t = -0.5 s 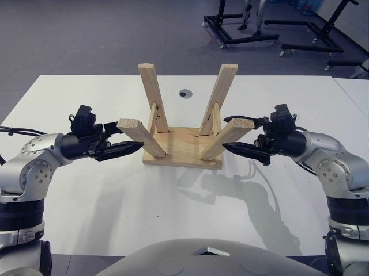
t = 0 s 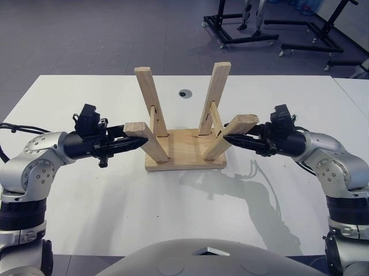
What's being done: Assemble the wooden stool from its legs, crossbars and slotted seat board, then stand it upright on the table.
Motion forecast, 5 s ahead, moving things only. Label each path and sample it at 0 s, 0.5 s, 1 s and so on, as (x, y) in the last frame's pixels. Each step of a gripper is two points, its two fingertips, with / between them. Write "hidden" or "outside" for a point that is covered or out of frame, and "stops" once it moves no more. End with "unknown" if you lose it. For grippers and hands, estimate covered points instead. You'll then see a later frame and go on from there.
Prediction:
wooden stool: (187, 129) (183, 134) (179, 139) (176, 141) (177, 139) (176, 138) (176, 138) (174, 136) (174, 136) (175, 134) (182, 123)
left gripper: (148, 139)/(141, 126) (150, 123)/(146, 118) (153, 107)/(150, 109) (152, 92)/(150, 101) (141, 71)/(140, 91) (103, 84)/(101, 99) (94, 178)/(81, 154) (146, 177)/(137, 149) (148, 172)/(138, 150) (143, 170)/(138, 157) (143, 150)/(140, 139)
right gripper: (223, 137)/(225, 125) (217, 123)/(219, 118) (211, 109)/(213, 111) (208, 94)/(210, 103) (223, 62)/(221, 85) (261, 68)/(258, 83) (273, 180)/(278, 154) (215, 181)/(218, 154) (210, 174)/(217, 152) (212, 168)/(217, 158) (218, 157)/(223, 148)

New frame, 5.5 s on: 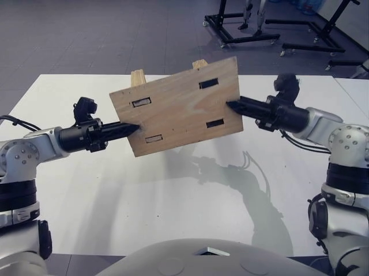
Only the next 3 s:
wooden stool: (176, 103) (177, 89) (176, 85) (175, 81) (176, 78) stops
left gripper: (140, 126)/(135, 121) (135, 89)/(133, 94) (133, 74)/(132, 83) (130, 59)/(131, 71) (133, 53)/(132, 72) (103, 49)/(100, 70) (10, 36)/(0, 46)
right gripper: (226, 103)/(229, 99) (222, 86)/(224, 91) (216, 72)/(218, 83) (209, 59)/(211, 74) (207, 46)/(207, 76) (232, 30)/(228, 66) (288, 19)/(279, 44)

